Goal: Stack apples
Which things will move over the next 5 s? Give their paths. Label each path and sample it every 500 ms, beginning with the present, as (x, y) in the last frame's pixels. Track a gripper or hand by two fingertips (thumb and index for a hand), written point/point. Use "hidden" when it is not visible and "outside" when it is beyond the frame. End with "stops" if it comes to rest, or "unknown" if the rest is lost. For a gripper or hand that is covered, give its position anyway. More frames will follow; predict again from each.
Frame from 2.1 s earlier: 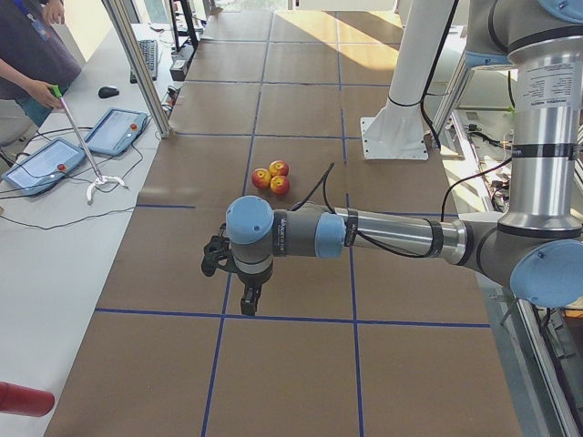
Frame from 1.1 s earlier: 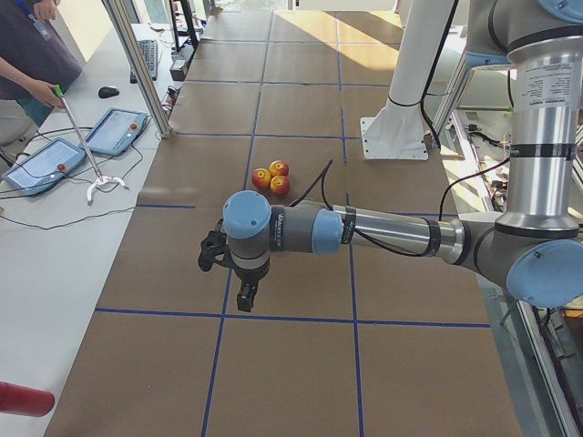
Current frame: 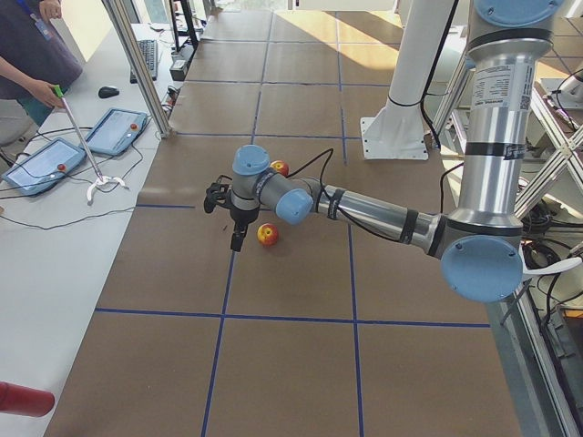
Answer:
red-yellow apple: (268, 234) (268, 234) (268, 234) (268, 234) (268, 234) (268, 234) (266, 230) (264, 222) (263, 205) (263, 180) (266, 170)
human hand on the right: (45, 18)/(53, 19) (59, 34)/(67, 33) (73, 49)/(81, 46) (84, 61)/(92, 57) (83, 62)/(94, 57) (82, 63)/(93, 61) (83, 63)/(94, 62) (87, 61)/(99, 56) (90, 60)/(101, 53) stops
robot's left gripper: (236, 251)/(244, 227) (254, 237)/(259, 215) (261, 241)/(265, 219) (264, 244)/(269, 222) (266, 247)/(270, 226) (266, 249)/(270, 229) (267, 245)/(270, 229) (266, 237)/(270, 221) (256, 219)/(260, 203) (261, 189)/(263, 174) (274, 177)/(274, 163)

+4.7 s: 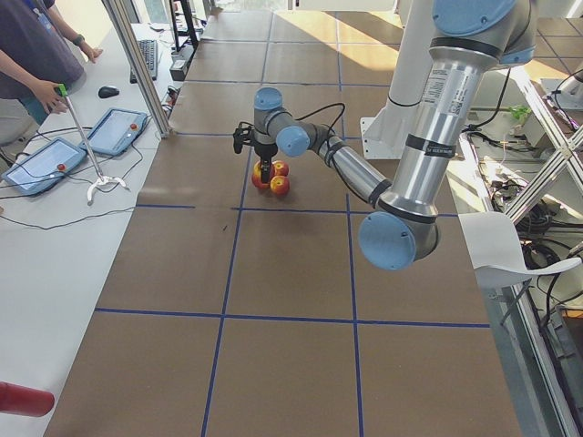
red-yellow apple: (263, 170) (267, 169) (272, 168) stops
robot's left gripper: (267, 181)/(267, 167) (276, 176)/(276, 162) (277, 178)/(276, 164) (277, 179)/(277, 165) (277, 179)/(277, 165) (277, 179)/(277, 164) (276, 178)/(276, 161) (264, 169)/(264, 151) (235, 191)/(242, 172) (230, 247)/(241, 222) (253, 311)/(261, 279)

